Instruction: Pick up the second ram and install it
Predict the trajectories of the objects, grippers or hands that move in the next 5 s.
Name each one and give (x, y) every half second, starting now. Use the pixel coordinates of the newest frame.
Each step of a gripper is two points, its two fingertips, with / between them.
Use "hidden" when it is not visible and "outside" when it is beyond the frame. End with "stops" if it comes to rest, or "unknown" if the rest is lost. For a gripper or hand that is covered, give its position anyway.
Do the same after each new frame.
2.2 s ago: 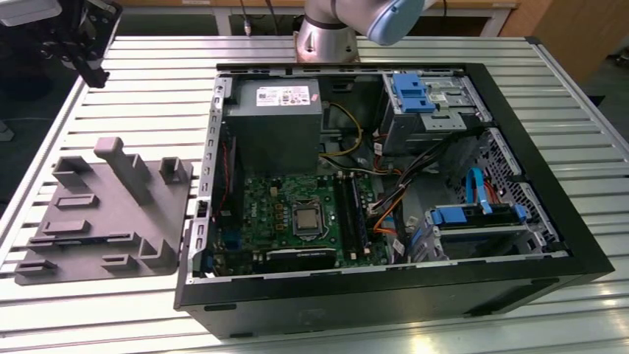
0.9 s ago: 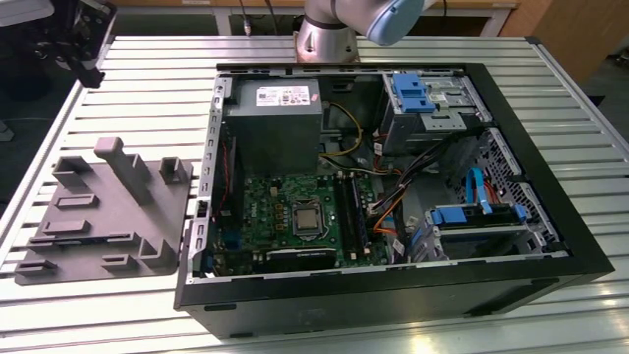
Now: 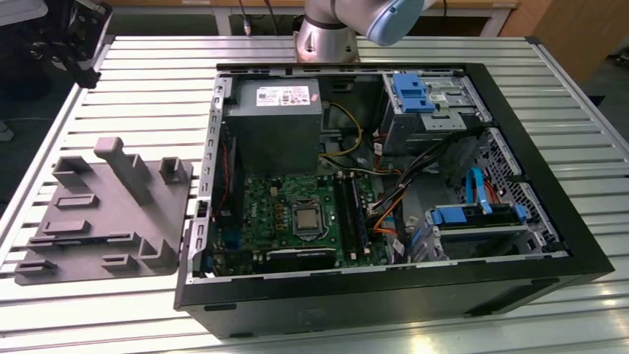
gripper: (92, 88)/(92, 88) (90, 88)/(90, 88) (88, 88)/(88, 88) (86, 88)/(86, 88) (84, 88)/(84, 88) (82, 88)/(82, 88) (80, 89)/(79, 89) (77, 89)/(77, 89) (75, 89)/(75, 89) stops

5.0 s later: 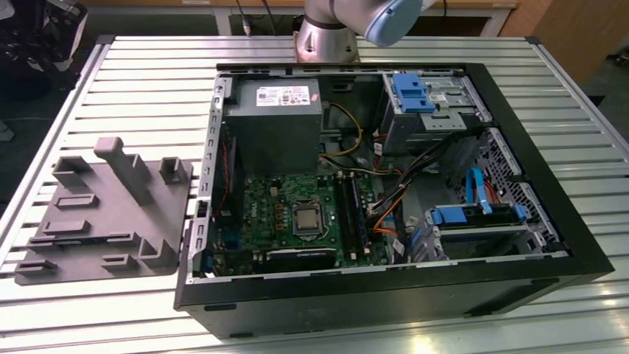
gripper: (71, 89)/(70, 89) (69, 89)/(68, 89) (66, 89)/(66, 89) (64, 90)/(64, 90) (60, 90)/(60, 90) (57, 90)/(57, 90) (55, 90)/(54, 90) (53, 90)/(52, 90) (50, 91)/(50, 91) stops

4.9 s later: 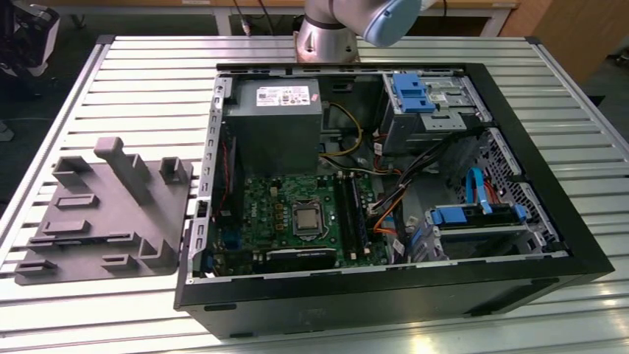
gripper: (48, 94)/(47, 94) (46, 96)/(46, 96) (45, 98)/(45, 98) (44, 100)/(44, 100) (43, 101)/(42, 101) (42, 103)/(41, 103) (40, 106)/(40, 106) (39, 109)/(38, 109) (37, 113)/(36, 113) (35, 117)/(34, 117) (33, 120)/(33, 120)

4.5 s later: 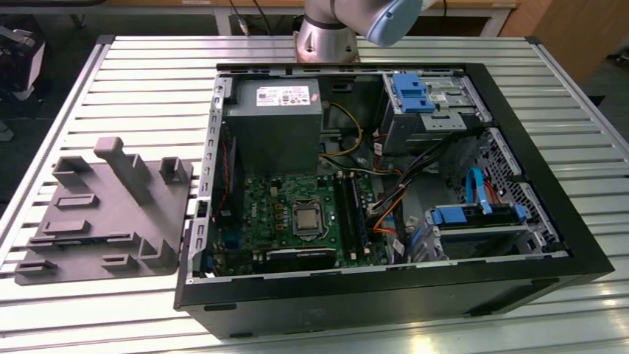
gripper: (35, 117)/(34, 117) (33, 120)/(33, 120) (31, 123)/(31, 123) (29, 125)/(29, 125) (27, 127)/(27, 127) (25, 129)/(24, 129) (23, 130)/(22, 130) (21, 132)/(20, 132) (18, 133)/(18, 133) (16, 135)/(15, 135) (13, 136)/(13, 136)

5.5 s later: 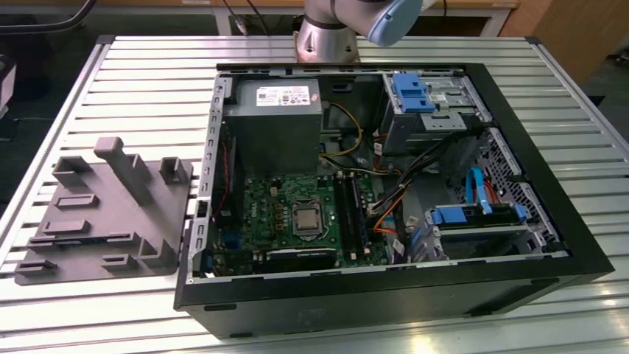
gripper: (11, 137)/(10, 137) (9, 139)/(8, 139) (6, 140)/(6, 140) (4, 141)/(3, 141) (2, 143)/(2, 143) (0, 144)/outside outside outside outside outside outside

